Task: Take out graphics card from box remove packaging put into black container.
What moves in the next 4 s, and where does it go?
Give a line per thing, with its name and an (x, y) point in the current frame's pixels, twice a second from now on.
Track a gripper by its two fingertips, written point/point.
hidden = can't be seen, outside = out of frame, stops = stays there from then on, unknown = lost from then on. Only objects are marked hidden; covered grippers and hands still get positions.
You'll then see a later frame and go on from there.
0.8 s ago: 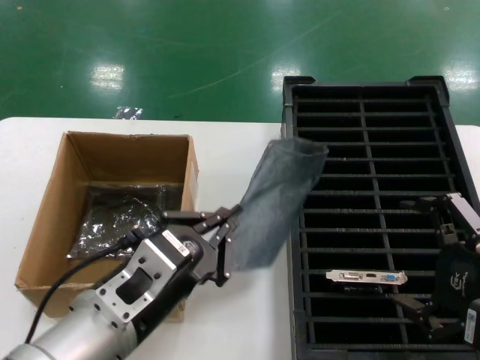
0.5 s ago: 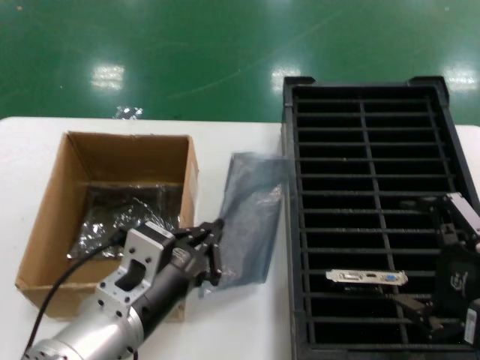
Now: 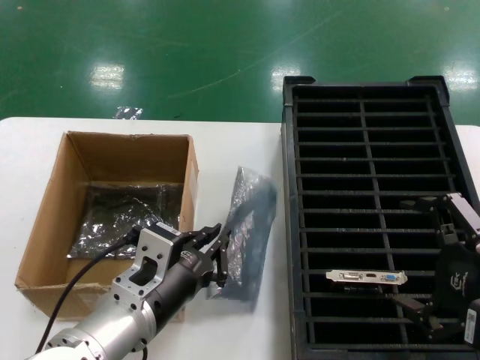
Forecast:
blue-gray antistatic bag: (245, 237) (239, 268) stops
robot's left gripper: (218, 227)/(225, 230) (210, 224)/(231, 234) (198, 213)/(241, 234) (175, 198)/(240, 227) (149, 192)/(223, 218) (117, 194)/(194, 213) (80, 208)/(159, 218) (64, 218)/(143, 223) (64, 218)/(143, 223)
robot's right gripper: (398, 303)/(403, 213) (398, 303)/(403, 213) (383, 291)/(400, 201) (365, 261)/(407, 178) (367, 233)/(431, 165) (384, 217)/(464, 171) (409, 219)/outside (420, 227)/outside (420, 227)/outside

